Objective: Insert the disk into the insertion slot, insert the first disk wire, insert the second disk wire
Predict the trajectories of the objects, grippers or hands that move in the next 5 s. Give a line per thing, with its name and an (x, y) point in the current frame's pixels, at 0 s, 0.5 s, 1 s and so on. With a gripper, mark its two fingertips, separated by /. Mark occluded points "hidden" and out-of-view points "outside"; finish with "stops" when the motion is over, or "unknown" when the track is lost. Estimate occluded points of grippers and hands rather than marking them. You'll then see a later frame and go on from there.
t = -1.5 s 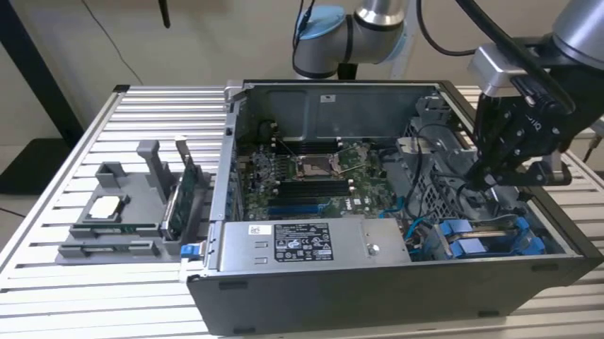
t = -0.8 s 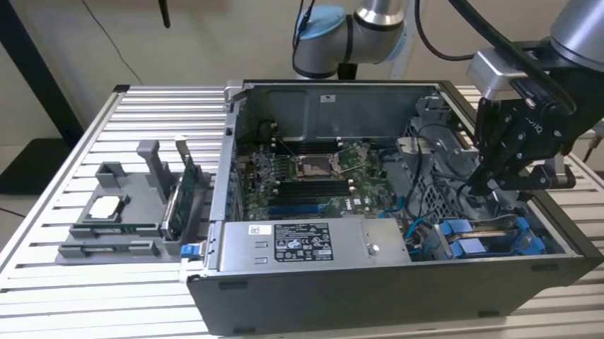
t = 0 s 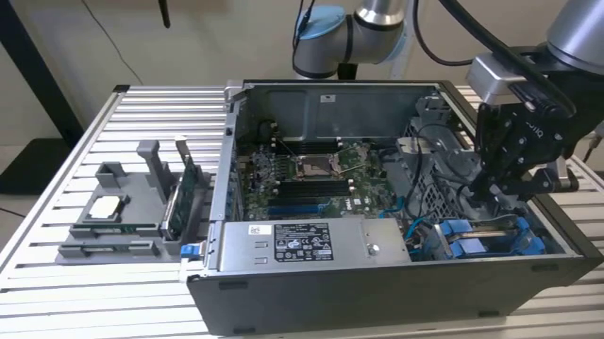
gripper: (478, 192)/(482, 198) (478, 192)/(482, 198) (478, 192)/(482, 198) (479, 195)/(483, 201) (481, 200)/(485, 206) (481, 202)/(485, 208) (480, 203)/(484, 209) (480, 204)/(484, 209) (482, 204)/(486, 210) (484, 205)/(489, 211) (487, 206)/(491, 212)

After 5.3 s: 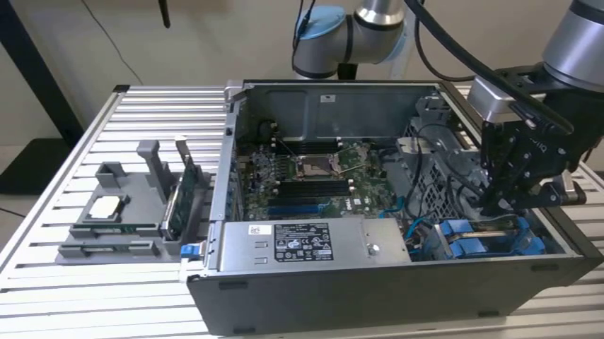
gripper: (488, 206)/(492, 212) (488, 206)/(492, 212) (488, 207)/(492, 213) (488, 208)/(492, 214) (490, 210)/(495, 216) (495, 213)/(500, 219) (500, 215)/(504, 221) stops

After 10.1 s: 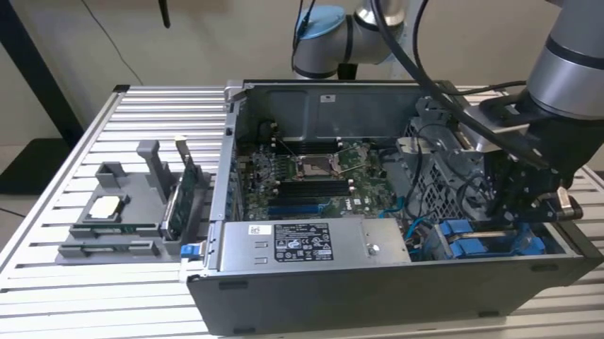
gripper: (496, 217)/(500, 223) (494, 215)/(502, 226) (497, 211)/(504, 222) (498, 209)/(506, 220) (500, 207)/(508, 217) (501, 205)/(509, 216) (502, 204)/(510, 215) (502, 204)/(510, 215) (502, 204)/(510, 215) (504, 202)/(512, 212) (506, 198)/(514, 209)

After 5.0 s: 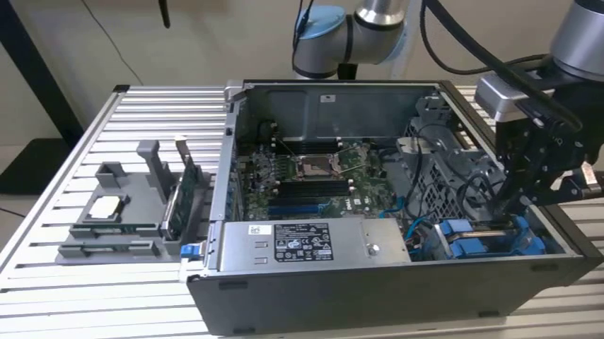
gripper: (506, 198)/(514, 209) (508, 195)/(516, 206) (508, 194)/(517, 205) (508, 194)/(517, 205) (510, 194)/(519, 205) (512, 194)/(521, 205) (515, 194)/(524, 205) (517, 194)/(526, 204) (519, 193)/(528, 204) stops

